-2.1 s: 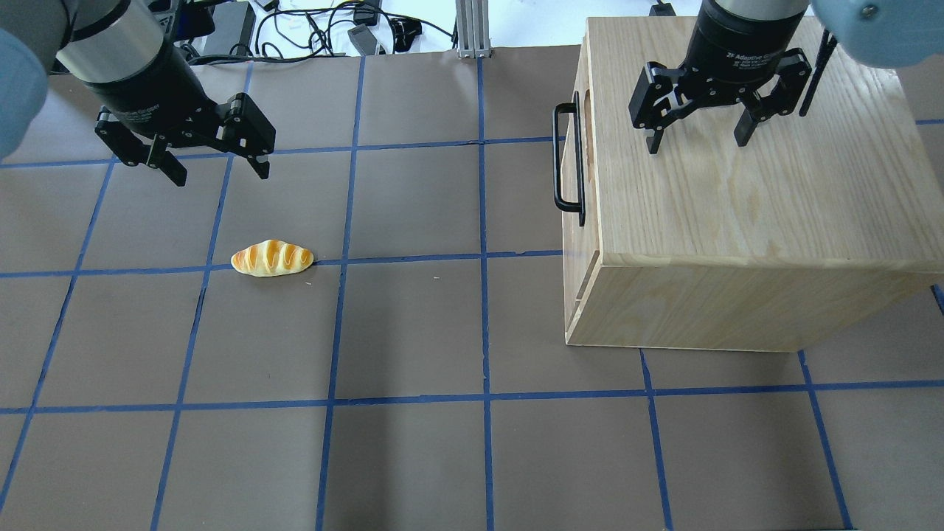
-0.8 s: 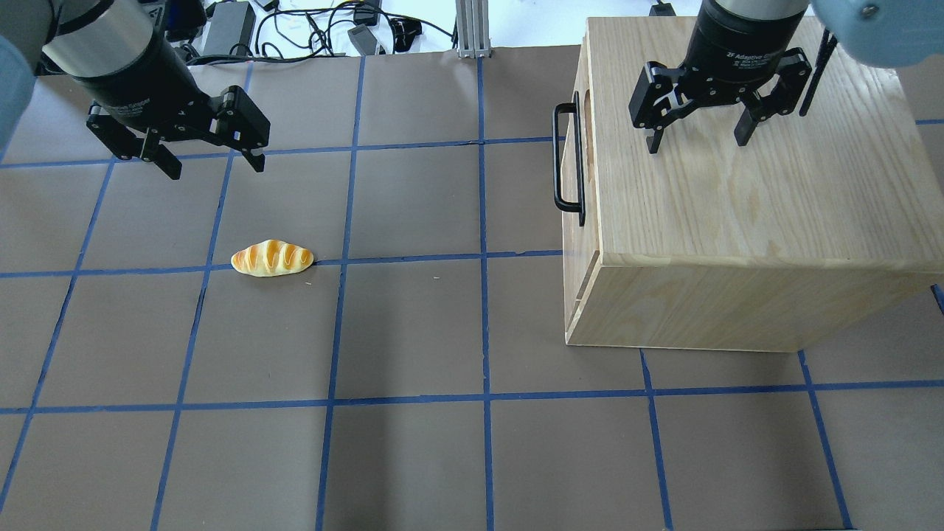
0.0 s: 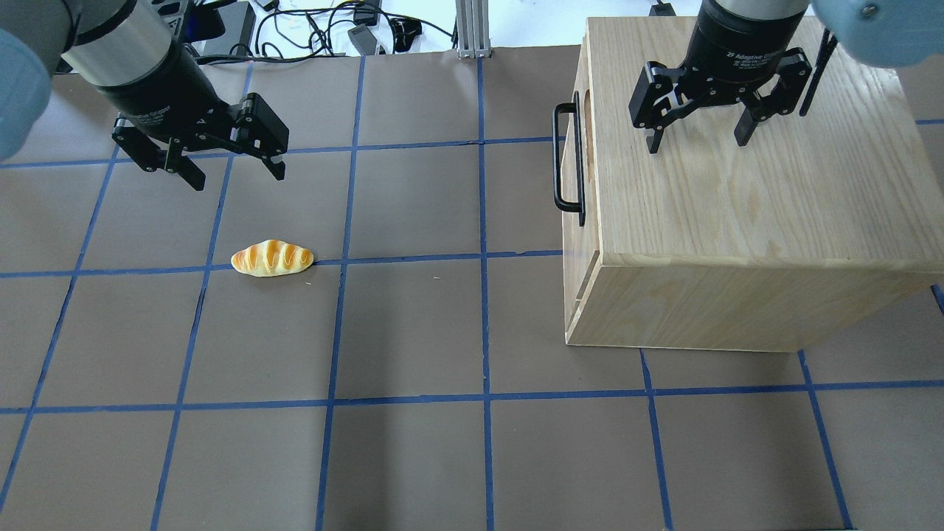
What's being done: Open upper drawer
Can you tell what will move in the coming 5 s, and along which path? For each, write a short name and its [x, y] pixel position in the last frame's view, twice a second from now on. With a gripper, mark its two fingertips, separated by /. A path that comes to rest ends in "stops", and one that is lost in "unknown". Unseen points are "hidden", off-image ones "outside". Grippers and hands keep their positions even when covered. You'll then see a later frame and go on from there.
robot's left gripper: [206, 184]/[280, 174] [285, 156]/[356, 146] [386, 153]/[451, 135] [439, 150]/[502, 130] [472, 156]/[534, 135] [492, 166]/[553, 146] [498, 168]/[560, 149] [499, 172]/[560, 154] [502, 177]/[563, 160] [501, 169]/[562, 153] [495, 168]/[557, 154]

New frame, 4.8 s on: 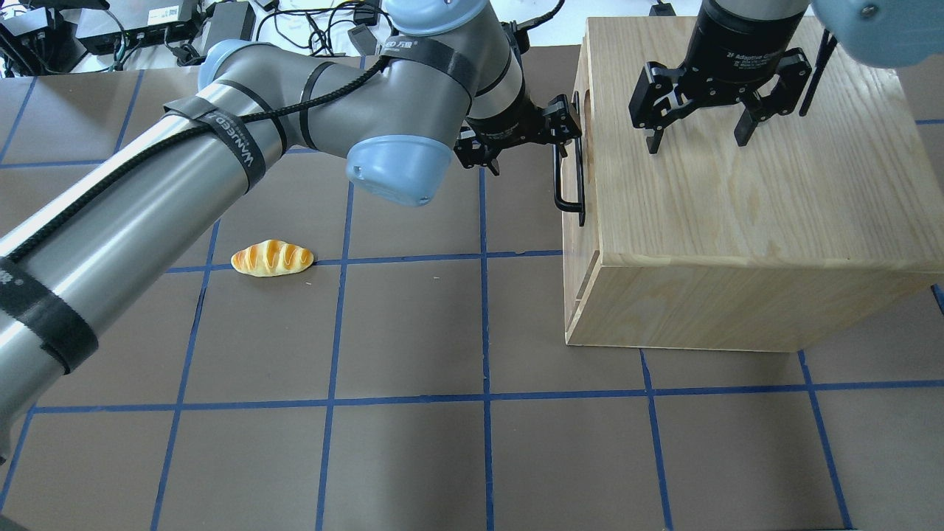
wooden upper drawer with black handle: [705, 168] [697, 168] [685, 168] [674, 168] [661, 168] [649, 168] [633, 167] [623, 167] [615, 167] [606, 167] [598, 167]
robot's left gripper: [499, 169]/[560, 153] [492, 165]/[553, 152] [479, 158]/[540, 143] [470, 155]/[530, 139] [456, 151]/[516, 137] [445, 152]/[505, 139] [427, 147]/[488, 136] [416, 141]/[477, 131] [408, 137]/[468, 129] [399, 134]/[460, 129] [390, 129]/[451, 126]

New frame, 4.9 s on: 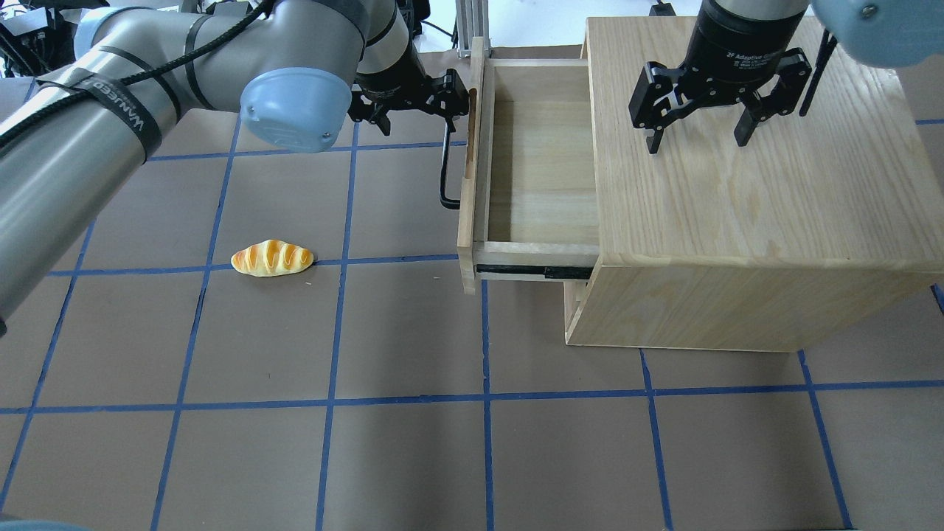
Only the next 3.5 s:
robot's left gripper: [390, 129]/[451, 126] [387, 126]/[448, 125] [380, 123]/[440, 124] [376, 122]/[437, 122] [371, 127]/[433, 127] [312, 109]/[381, 104] [203, 102]/[278, 96] [185, 132]/[261, 127]

